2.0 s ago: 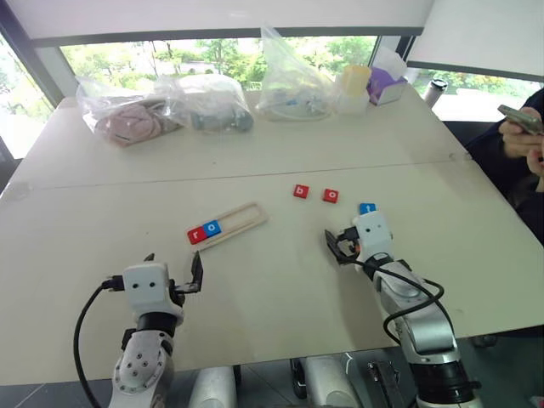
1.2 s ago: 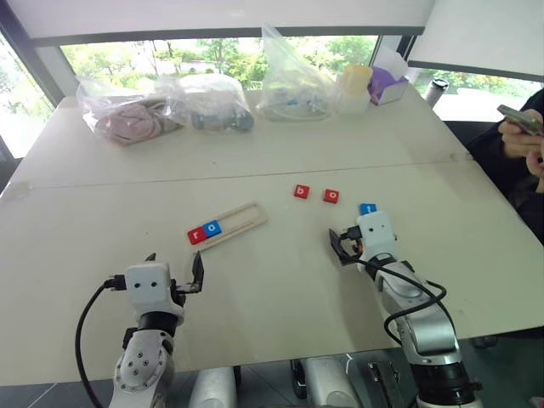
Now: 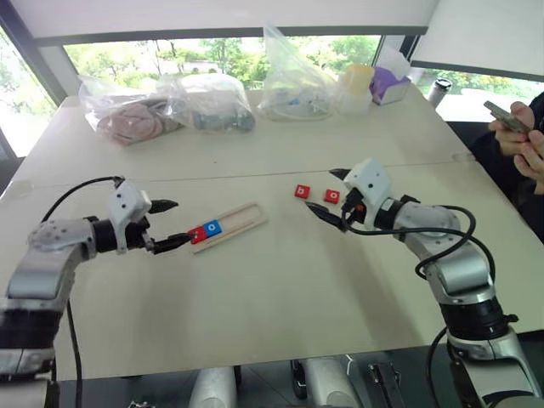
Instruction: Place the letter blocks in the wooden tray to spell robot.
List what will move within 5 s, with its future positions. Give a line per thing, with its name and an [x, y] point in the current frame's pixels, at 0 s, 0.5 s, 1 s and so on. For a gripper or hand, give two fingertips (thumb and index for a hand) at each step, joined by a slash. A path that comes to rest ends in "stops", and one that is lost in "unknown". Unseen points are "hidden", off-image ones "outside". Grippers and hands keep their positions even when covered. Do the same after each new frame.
wooden tray: [227, 227] [226, 226] [226, 226] [225, 227] [235, 233] [265, 249] [289, 271] [289, 274] [280, 274] [272, 275] [274, 274]
red letter r block: [197, 235] [196, 235] [196, 235] [196, 235] [205, 239] [233, 252] [255, 269] [255, 273] [246, 275] [238, 276] [241, 275]
blue letter o block: [212, 228] [211, 228] [211, 228] [211, 228] [222, 234] [250, 249] [273, 268] [273, 271] [264, 272] [256, 273] [258, 273]
red letter b block: [302, 191] [301, 191] [301, 191] [300, 192] [302, 192] [308, 193] [307, 194] [305, 194] [295, 193] [286, 192] [288, 192]
red letter o block: [332, 196] [330, 196] [330, 196] [329, 196] [330, 197] [336, 198] [336, 198] [334, 198] [324, 197] [314, 196] hidden
smartphone: [508, 117] [510, 119] [509, 120] [508, 121] [511, 125] [534, 134] [528, 131] [531, 123] [516, 116] [502, 109] [508, 110]
left gripper: [178, 204]/[195, 235] [196, 222]/[202, 252] [198, 223]/[205, 254] [198, 223]/[206, 254] [203, 229]/[211, 257] [234, 240]/[237, 271] [256, 256]/[258, 290] [252, 260]/[254, 295] [226, 265]/[227, 303] [197, 269]/[199, 309] [185, 211]/[208, 241]
right gripper: [304, 201]/[328, 171] [304, 201]/[330, 172] [302, 201]/[330, 172] [301, 201]/[328, 171] [300, 197]/[328, 166] [297, 196]/[326, 166] [297, 199]/[326, 168] [296, 199]/[325, 169] [295, 199]/[322, 168] [289, 198]/[315, 167] [266, 184]/[297, 168]
human hand on the left: [513, 106]/[490, 127] [512, 105]/[488, 125] [511, 104]/[487, 124] [510, 105]/[486, 125] [513, 108]/[490, 129] [535, 119]/[516, 137] [530, 119]/[506, 139] [534, 113]/[509, 133] [520, 107]/[494, 127] [507, 99]/[480, 120] [513, 100]/[486, 122]
human hand on the right: [531, 133]/[521, 146] outside [542, 143]/[532, 156] [536, 128]/[535, 145] [529, 127]/[530, 144] outside [541, 139]/[525, 146] [540, 135]/[529, 138] [529, 130]/[515, 132] [517, 125]/[501, 124] [524, 126]/[507, 126]

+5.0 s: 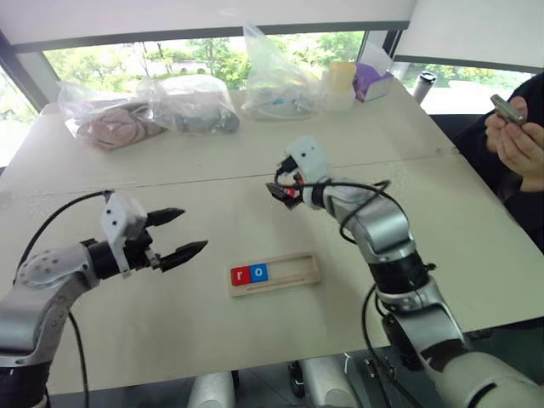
red letter b block: [288, 192] hidden hidden hidden [337, 184] [388, 221] [382, 252] [385, 251] [384, 250] [387, 251] [371, 251]
smartphone: [508, 110] [512, 110] [510, 111] [507, 110] [516, 110] [520, 111] [517, 110] [514, 109] [507, 105] [510, 108] [506, 110]
left gripper: [185, 211]/[208, 241] [195, 208]/[220, 237] [191, 209]/[218, 236] [190, 210]/[217, 235] [206, 217]/[231, 246] [218, 228]/[237, 264] [228, 234]/[244, 273] [230, 236]/[245, 277] [217, 234]/[232, 272] [223, 232]/[237, 273] [223, 233]/[238, 273]
right gripper: [266, 184]/[297, 168] [265, 196]/[299, 180] [266, 193]/[303, 186] [280, 191]/[294, 189] [329, 183]/[344, 181] [379, 218]/[395, 212] [371, 247]/[388, 239] [373, 252]/[388, 229] [379, 275]/[379, 235] [384, 272]/[382, 236] [370, 260]/[369, 242]
human hand on the right: [524, 126]/[507, 126] [527, 127]/[511, 126] [525, 127]/[509, 127] [522, 126]/[506, 127] [531, 127]/[513, 127] [535, 128]/[517, 127] [532, 126]/[514, 125] [531, 127]/[513, 128] [527, 124]/[507, 128] [526, 128]/[506, 131] [521, 128]/[500, 131]

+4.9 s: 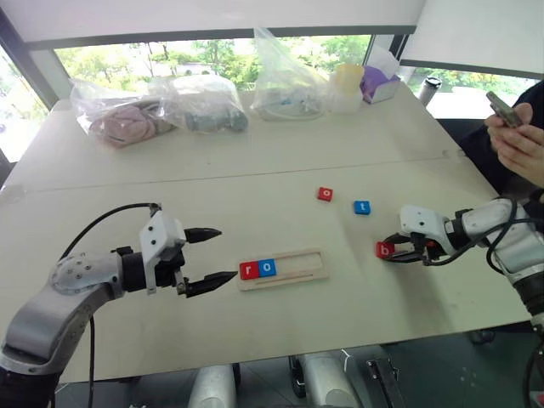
red letter b block: [385, 250] [313, 253] [293, 264] [285, 266] [284, 266] [283, 266] [283, 266] [285, 266] [286, 266] [281, 265] [279, 266]
right gripper: [383, 259]/[383, 241] [314, 263]/[311, 244] [295, 273]/[291, 254] [286, 276]/[282, 255] [284, 279]/[278, 254] [283, 283]/[274, 245] [273, 267]/[270, 230] [269, 266]/[268, 228] [270, 245]/[276, 209] [302, 196]/[325, 171] [306, 196]/[330, 179]
human hand on the left: [518, 107]/[485, 122] [525, 107]/[492, 122] [522, 105]/[490, 121] [520, 101]/[490, 121] [521, 101]/[490, 121] [520, 101]/[490, 121] [520, 102]/[491, 121] [517, 100]/[489, 120] [518, 100]/[490, 121] [507, 100]/[481, 117] [507, 102]/[478, 116]
human hand on the right: [519, 128]/[499, 131] [525, 128]/[507, 132] [523, 127]/[505, 131] [523, 128]/[504, 131] [523, 128]/[505, 131] [523, 128]/[505, 131] [525, 128]/[507, 131] [522, 127]/[503, 130] [524, 128]/[505, 132] [514, 123]/[495, 126] [511, 122]/[491, 125]

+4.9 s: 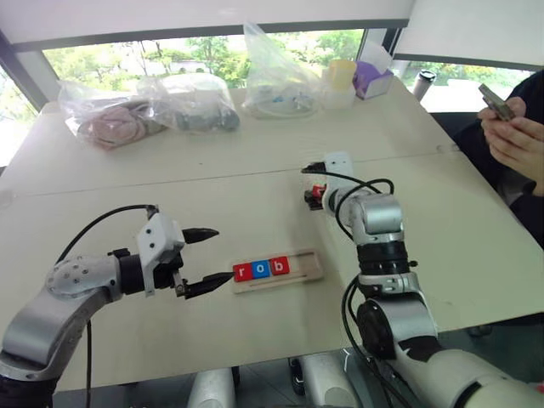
red letter o block: [320, 192] hidden [369, 215] [369, 230] [370, 254] [371, 254] [371, 254] [371, 253] [366, 252] [323, 248] [308, 259]
smartphone: [497, 104] [496, 105] [505, 105] [506, 105] [503, 104] [504, 103] [505, 104] [504, 106] [501, 106] [513, 110] [514, 111]
left gripper: [219, 232]/[235, 273] [218, 232]/[235, 272] [224, 233]/[239, 274] [228, 232]/[242, 274] stops
right gripper: [305, 196]/[331, 177] [308, 193]/[327, 187] [344, 210]/[361, 202] [356, 233]/[373, 216] [350, 259]/[371, 229] [369, 267]/[371, 232] [381, 275]/[372, 238] [375, 272]/[367, 236] [368, 261]/[363, 243] [325, 258]/[320, 239] [310, 269]/[305, 250]
human hand on the left: [507, 102]/[479, 116] [506, 102]/[478, 116] [514, 99]/[486, 117] [516, 97]/[487, 117] [513, 96]/[484, 116] [513, 95]/[485, 114] [513, 95]/[484, 116] [512, 96]/[484, 117] [507, 97]/[482, 118] [516, 98]/[491, 120] [520, 102]/[494, 122]
human hand on the right: [511, 122]/[491, 125] [510, 122]/[490, 125] [522, 126]/[501, 127] [523, 126]/[502, 127] [517, 122]/[496, 125] [519, 121]/[499, 124] [518, 122]/[499, 125] [517, 122]/[498, 126] [513, 122]/[495, 126] [523, 125]/[508, 131] [525, 127]/[511, 133]

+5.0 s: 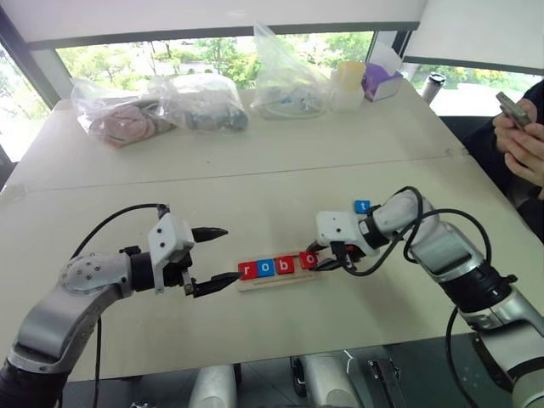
red letter o block: [308, 259] [302, 262] [303, 261] [303, 262] [303, 263] [303, 264] [303, 264] [303, 262] [302, 262] [297, 263] [292, 263]
smartphone: [514, 111] [513, 111] [513, 111] [515, 111] [517, 111] [518, 110] [521, 117] stops
right gripper: [310, 269]/[305, 250] [303, 271]/[300, 252] [303, 271]/[301, 251] [302, 270]/[299, 243] [302, 269]/[296, 235] [303, 270]/[296, 232] [310, 273]/[301, 235] [306, 272]/[301, 235] [311, 262]/[309, 226] [307, 259]/[305, 223] [311, 241]/[316, 206]

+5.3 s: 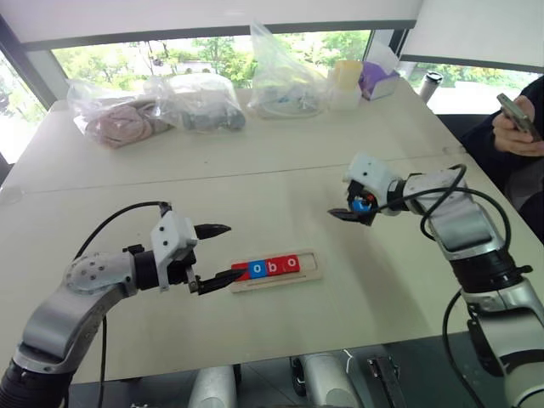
blue letter t block: [361, 207] [364, 208] [362, 207] [361, 218] [363, 247] [366, 256] [370, 261] [366, 260] [363, 258] [345, 252] [320, 257]
smartphone: [518, 116] [514, 110] [499, 106] [493, 106] [495, 107] [504, 109] [514, 111] [513, 113] stops
left gripper: [231, 229]/[247, 269] [233, 224]/[249, 264] [233, 223]/[249, 263] [236, 224]/[251, 265] [243, 229]/[257, 270] [243, 226]/[257, 267] [243, 224]/[257, 263] [240, 224]/[255, 263] stops
right gripper: [327, 211]/[344, 179] [347, 198]/[372, 181] [351, 206]/[375, 195] [355, 221]/[372, 212] [356, 253]/[371, 241] [370, 262]/[377, 235] [384, 268]/[384, 228] [376, 267]/[374, 235] [369, 266]/[365, 243] [347, 262]/[342, 243] [323, 266]/[318, 247]
human hand on the left: [518, 99]/[494, 122] [516, 98]/[491, 119] [506, 99]/[480, 117] [504, 103]/[476, 118] [507, 98]/[477, 118] [515, 99]/[486, 120] [521, 101]/[494, 122] [519, 102]/[492, 123] stops
human hand on the right: outside outside [526, 119]/[506, 126] [510, 123]/[489, 126] [512, 123]/[491, 127] [521, 126]/[499, 130] [530, 128]/[507, 132] outside outside outside outside

